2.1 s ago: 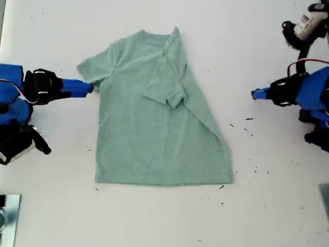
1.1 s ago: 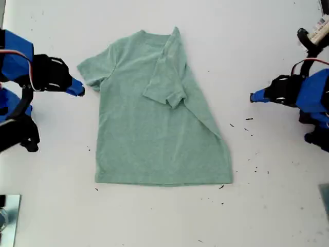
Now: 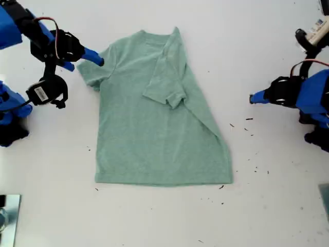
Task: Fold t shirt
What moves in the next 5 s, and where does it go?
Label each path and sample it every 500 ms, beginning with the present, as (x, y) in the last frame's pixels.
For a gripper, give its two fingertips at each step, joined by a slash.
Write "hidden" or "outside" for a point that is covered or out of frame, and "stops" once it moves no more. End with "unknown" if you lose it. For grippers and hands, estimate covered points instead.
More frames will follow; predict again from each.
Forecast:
mint green t-shirt: (154, 116) (149, 114) (145, 110) (152, 117) (154, 119) (154, 119) (154, 119) (154, 119) (154, 119) (156, 119) (160, 120)
robot's left gripper: (82, 67)/(102, 64) (87, 73)/(90, 73) (91, 44)/(92, 44) (134, 57)/(134, 57) (160, 59)/(174, 61) (113, 69)/(115, 69) (89, 96)/(89, 96) stops
robot's right gripper: (255, 100)/(253, 100) (254, 101)/(253, 101) (254, 101)/(253, 101) (254, 101)/(253, 101) (254, 101)/(253, 101) (254, 101)/(253, 100) (254, 103)/(253, 103) (249, 102)/(244, 104) (237, 125)/(216, 136) (223, 149)/(212, 155) (231, 148)/(230, 148)

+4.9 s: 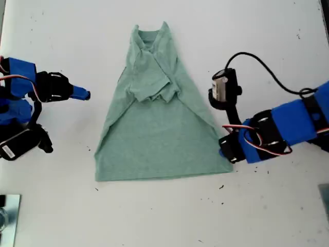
mint green t-shirt: (159, 119) (170, 123) (158, 125) (155, 126) (154, 126) (154, 126) (154, 126) (154, 126) (150, 126) (147, 126) (164, 132)
robot's left gripper: (90, 96)/(90, 96) (90, 96)/(90, 96) (90, 96)/(90, 96) (91, 98)/(91, 98) (91, 99)/(91, 99) (91, 120)/(91, 120) (90, 143)/(107, 150) (97, 160)/(112, 166) (102, 164)/(102, 164) (104, 155)/(104, 155) (177, 179)/(184, 186)
robot's right gripper: (227, 149)/(227, 149) (233, 146)/(232, 146) (170, 165)/(170, 165) (179, 159)/(167, 176) (249, 111)/(248, 112) (254, 112)/(253, 112) stops

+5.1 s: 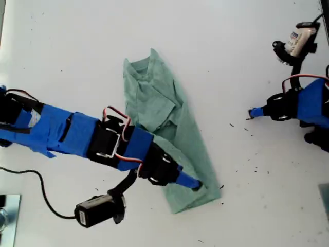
robot's left gripper: (185, 175)/(195, 185) (169, 147)/(175, 153) (90, 120)/(90, 120) (105, 133)/(105, 133) (153, 176)/(167, 186) (155, 186)/(168, 197) (158, 183)/(159, 185) (155, 184)/(156, 184) (132, 205)/(132, 205) (130, 200)/(130, 200) (152, 199)/(163, 211)
robot's right gripper: (254, 112)/(253, 112) (254, 112)/(253, 112) (254, 112)/(253, 112) (257, 118)/(256, 118) (243, 143)/(225, 159) (219, 160)/(200, 175) (203, 176)/(199, 179) (184, 186)/(183, 187) (196, 185)/(195, 186) (196, 180)/(195, 181) (188, 172)/(187, 173)

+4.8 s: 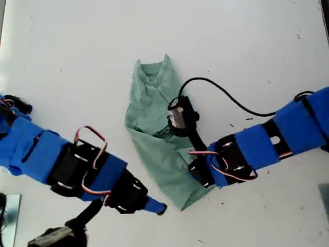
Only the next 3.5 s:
mint green t-shirt: (166, 134) (160, 133) (158, 133) (157, 134) (156, 135) (156, 100) (156, 95) (155, 91)
robot's left gripper: (147, 199)/(157, 209) (153, 199)/(167, 209) (149, 193)/(149, 193) (145, 194)/(146, 194) (142, 187)/(142, 187) (156, 89)/(165, 90) (90, 31)/(101, 21) (90, 100)/(92, 97)
robot's right gripper: (193, 171)/(192, 172) (182, 175)/(181, 176) (176, 181)/(175, 182) (171, 186)/(171, 187) (168, 175)/(167, 176) (173, 74)/(160, 78) (261, 15)/(241, 5) (256, 82)/(252, 81)

